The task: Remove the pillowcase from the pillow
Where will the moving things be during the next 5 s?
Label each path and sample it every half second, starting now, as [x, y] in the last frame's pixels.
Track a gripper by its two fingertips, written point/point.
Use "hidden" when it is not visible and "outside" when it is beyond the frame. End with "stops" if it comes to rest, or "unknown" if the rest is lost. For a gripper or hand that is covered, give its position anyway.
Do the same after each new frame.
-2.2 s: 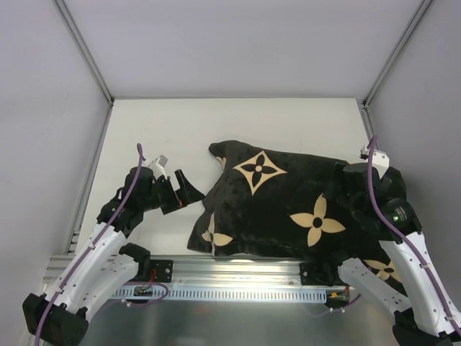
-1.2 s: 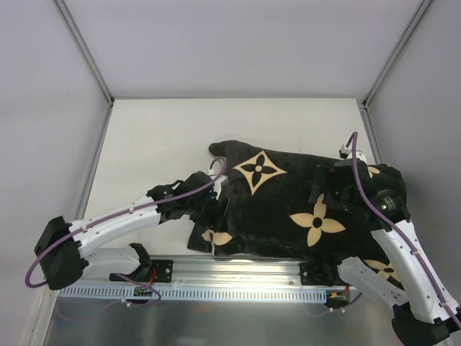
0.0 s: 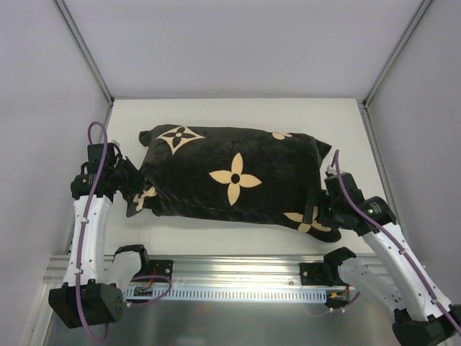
black floral pillowcase: [233, 176] [232, 173] [226, 177] [224, 187] [226, 175] [225, 172] [225, 160] [231, 141] stops
robot's left gripper: [149, 184]/[150, 183] [149, 178]/[149, 177] [135, 152]/[136, 151] [139, 144]/[141, 142] [129, 139]/[151, 123] [128, 131]/[150, 115] [104, 104]/[129, 86] [125, 145]/[149, 129] [153, 143]/[175, 132] [186, 120]/[187, 119] [258, 156]/[259, 156]
robot's right gripper: [304, 219]/[330, 222] [307, 211]/[311, 212] [346, 170]/[346, 170] [325, 155]/[331, 155] [304, 133]/[332, 138] [323, 131]/[352, 138] [291, 175]/[316, 174] [266, 156]/[290, 157] [281, 164]/[308, 164] [299, 180]/[326, 182] [303, 186]/[330, 189]

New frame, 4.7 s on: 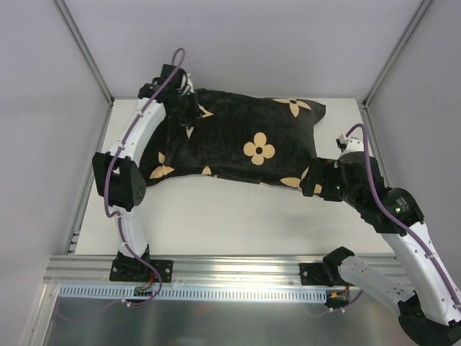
black floral pillowcase: [228, 139] [228, 139] [228, 139] [230, 141] [250, 163] [263, 177] [261, 177] [261, 177] [255, 172] [242, 163] [237, 160]
robot's left gripper: [206, 126]/[207, 125] [248, 152]/[250, 152] [171, 123]/[194, 113] [185, 125]/[186, 125] [246, 155]/[246, 155] [252, 174]/[267, 178] [212, 188]/[236, 191] [218, 238]/[243, 246] [211, 207]/[212, 207] [174, 193]/[175, 193] [171, 188]/[172, 188]
robot's right gripper: [302, 183]/[329, 185] [302, 187]/[330, 190] [303, 191]/[331, 193] [302, 195]/[329, 198] [299, 197]/[325, 200] [301, 197]/[328, 199] [302, 197]/[329, 199] [301, 197]/[328, 199] [309, 194]/[337, 198] [327, 179]/[340, 199] [329, 167]/[331, 189]

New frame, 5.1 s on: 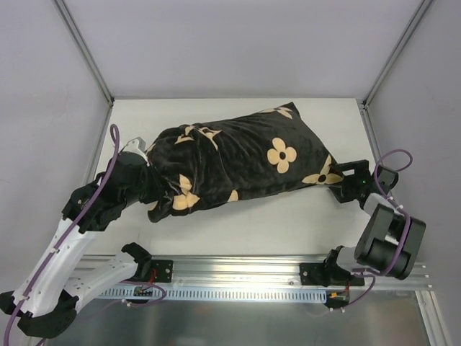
black floral pillowcase: [237, 160] [226, 153] [217, 162] [214, 165] [218, 159] [226, 168] [235, 180] [246, 215] stops
robot's left gripper: [169, 187]/[171, 186] [164, 177]/[165, 177] [107, 139]/[109, 139] [100, 145]/[102, 144] [103, 145]/[105, 144] [128, 152]/[130, 152] [115, 164]/[146, 163] [152, 177]/[171, 177] [166, 211]/[189, 211] [194, 201]/[200, 200] [172, 199]/[193, 191]
robot's right gripper: [330, 164]/[330, 185] [333, 158]/[333, 158] [385, 108]/[385, 108] [381, 118]/[381, 118] [384, 119]/[384, 119] [395, 117]/[395, 117] [385, 130]/[385, 130] [379, 137]/[379, 137] stops

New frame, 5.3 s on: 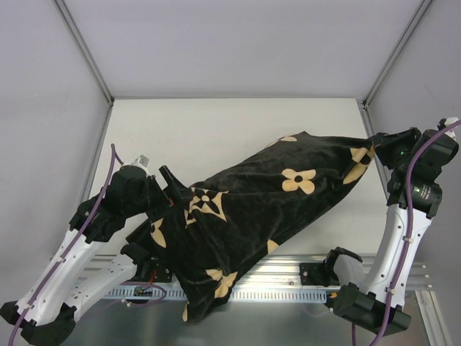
black floral pillowcase: [246, 216] [246, 216] [246, 218] [246, 215] [247, 214] [252, 215] [253, 211] [253, 210] [255, 209] [271, 202] [306, 188]
white pillow: hidden hidden hidden hidden hidden hidden hidden [256, 205] [258, 204] [273, 199] [307, 185]
robot's left gripper: [174, 208]/[194, 193] [193, 198]/[210, 179] [192, 214]/[203, 194] [199, 193]/[210, 175] [198, 175]/[210, 162] [221, 162]/[234, 148] [222, 161]/[235, 147] [217, 165]/[229, 151] [215, 180]/[229, 169] [210, 199]/[211, 199] [195, 213]/[195, 213]
robot's right gripper: [375, 137]/[375, 137] [373, 137]/[373, 137] [370, 137]/[370, 137] [369, 137]/[369, 137] [365, 137]/[365, 137] [301, 142]/[325, 146] [216, 203]/[240, 186] [221, 183]/[222, 182] [247, 178]/[247, 178] [262, 165]/[262, 165] [307, 148]/[307, 148]

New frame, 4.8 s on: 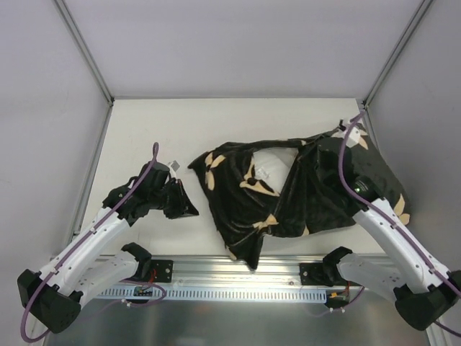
black floral pillowcase: [299, 189] [319, 186] [319, 186] [317, 188] [308, 191] [307, 192] [305, 192] [305, 192] [305, 186] [301, 179] [288, 171]
white pillow: [300, 186] [319, 184] [321, 184] [315, 187] [304, 190] [304, 190] hidden hidden [303, 185] [300, 179] [295, 172]
robot's left gripper: [197, 212]/[198, 212] [214, 180]/[239, 173] [253, 167]/[279, 161] [256, 186]/[257, 186] [221, 214]/[222, 214] [227, 214]/[228, 214] [226, 213]/[227, 213] [224, 213]/[225, 213] [227, 208]/[228, 208] [227, 202]/[227, 202] [223, 217]/[223, 216]
robot's right gripper: [301, 147]/[301, 147] [298, 161]/[298, 161] [296, 161]/[297, 161] [298, 161]/[298, 161] [298, 169]/[298, 169] [259, 181]/[279, 177] [226, 209]/[246, 195] [230, 208]/[253, 196] [245, 187]/[245, 187] [251, 174]/[251, 174] [253, 160]/[253, 160]

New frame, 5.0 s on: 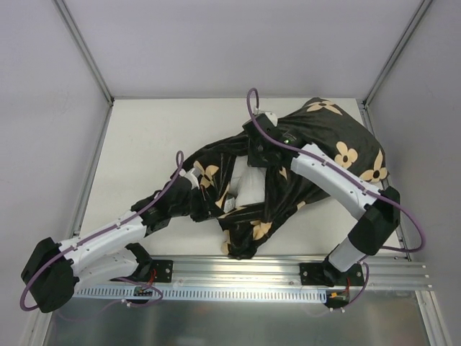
black floral pillowcase: [287, 171] [297, 170] [305, 170] [304, 170] [303, 169] [303, 169] [303, 169] [303, 169] [302, 175] [301, 180] [294, 177]
white pillow: [295, 172] [301, 168] [306, 172] [305, 174] [305, 174] [305, 174] [305, 174] [305, 174] [299, 181] [293, 185] [284, 180]
robot's left gripper: [223, 217]/[223, 216] [231, 215]/[231, 215] [227, 205]/[241, 202] [212, 197]/[236, 198] [211, 185]/[231, 183] [215, 192]/[235, 190] [221, 199]/[241, 197] [232, 185]/[233, 184] [214, 170]/[215, 170] [216, 159]/[223, 155] [171, 145]/[190, 134]
robot's right gripper: [253, 160]/[253, 160] [275, 147]/[276, 147] [288, 165]/[288, 165] [286, 166]/[286, 166] [243, 193]/[263, 186] [246, 200]/[266, 187] [258, 191]/[258, 191] [263, 190]/[264, 190] [274, 207]/[274, 207] [265, 206]/[265, 206] [242, 194]/[242, 194]

